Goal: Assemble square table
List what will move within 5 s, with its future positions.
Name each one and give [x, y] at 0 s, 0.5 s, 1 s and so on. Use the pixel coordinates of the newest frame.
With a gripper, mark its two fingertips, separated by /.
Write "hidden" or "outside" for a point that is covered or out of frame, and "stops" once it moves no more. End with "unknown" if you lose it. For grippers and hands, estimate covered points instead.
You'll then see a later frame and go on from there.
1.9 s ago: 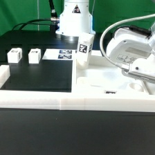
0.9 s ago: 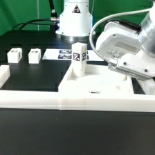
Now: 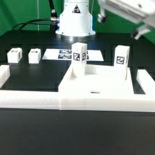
gripper: [127, 32]/[100, 19] [81, 27]/[58, 9] [79, 29]/[63, 9] [34, 20]/[34, 1] [30, 20]/[38, 4] [13, 25]/[33, 15] [20, 33]/[43, 27] [20, 37]/[43, 37] [28, 41]/[50, 39] [20, 51]/[42, 47] [21, 52]/[43, 48]

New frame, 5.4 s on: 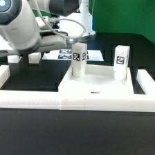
white table leg: [35, 56] [35, 56] [35, 56] [35, 56] [37, 56] [38, 55] [38, 49] [37, 34] [40, 20] [48, 12] [62, 20]
gripper: [23, 55]/[44, 52] [25, 59]/[45, 56] [25, 59]/[45, 55] [26, 60]/[46, 56] [31, 59]/[41, 57] [32, 59]/[41, 57] [33, 58]/[42, 56] [30, 30]/[40, 28] [32, 24]/[43, 22] [45, 6]/[59, 5] [43, 9]/[57, 8]

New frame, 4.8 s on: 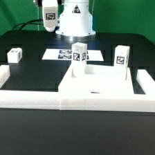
white square tabletop: [97, 81] [97, 81] [97, 81] [97, 81] [97, 81] [97, 81] [97, 81] [97, 81] [99, 83] [100, 83] [101, 83]
white table leg: [79, 60] [79, 60] [79, 60] [79, 60] [79, 60] [79, 60] [79, 60] [79, 59] [75, 62] [76, 62] [76, 62]
white table leg: [121, 63] [121, 63] [121, 63] [121, 63] [121, 63] [121, 63] [121, 63] [121, 63] [118, 63] [119, 63] [119, 63]
white table leg: [50, 15] [79, 27] [103, 38] [110, 48] [131, 64] [126, 62] [123, 68] [122, 74] [127, 76] [128, 75] [129, 75]
gripper: [40, 7]/[55, 6] [80, 20]/[94, 18] [91, 26]/[106, 26] [109, 38]/[124, 37] [124, 53]/[139, 51] [116, 50]/[130, 49] [115, 56]/[129, 55] [114, 62]/[128, 61] [122, 63]/[136, 62] [113, 63]/[144, 62] [113, 63]/[144, 62]

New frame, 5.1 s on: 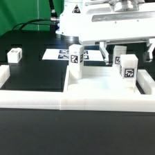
white square tabletop: [101, 83] [101, 83] [101, 83] [101, 83] [101, 83] [103, 83] [108, 83] [113, 83] [114, 83] stops
white table leg: [76, 62] [76, 62] [76, 62] [76, 62] [76, 62] [79, 62] [82, 62] [86, 62] [88, 62] stops
white table leg: [119, 63] [119, 63] [119, 63] [119, 63] [119, 63] [121, 63] [125, 63] [129, 63] [131, 63] stops
white table leg: [129, 75] [130, 76] [130, 76] [130, 76] [130, 76] [132, 76] [136, 76] [139, 76] [141, 76] [142, 76] [142, 76]
gripper: [113, 63]/[144, 62] [120, 61]/[152, 58] [118, 62]/[149, 58] [117, 62]/[149, 58] [114, 62]/[147, 62] [117, 66]/[143, 66] [123, 65]/[137, 67] [127, 66]/[138, 69] [140, 64]/[144, 69] [142, 63]/[146, 70] [138, 61]/outside

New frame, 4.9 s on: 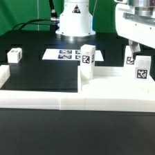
gripper: [139, 61]/outside [130, 64]/outside [129, 68]/outside [136, 68]/[150, 70] [136, 68]/[144, 72] [144, 67]/[147, 71] [139, 65]/outside [131, 68]/outside [130, 70]/outside [138, 69]/[151, 72] [141, 69]/[146, 74]

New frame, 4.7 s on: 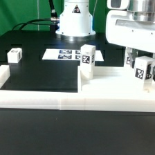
gripper: [139, 69]/[149, 73] [142, 70]/[145, 74] [139, 68]/[149, 77] [133, 70]/outside [130, 70]/outside [136, 71]/[154, 73] [140, 70]/[151, 73] [144, 71]/[149, 76] [145, 72]/[148, 76] [135, 71]/outside [131, 70]/outside

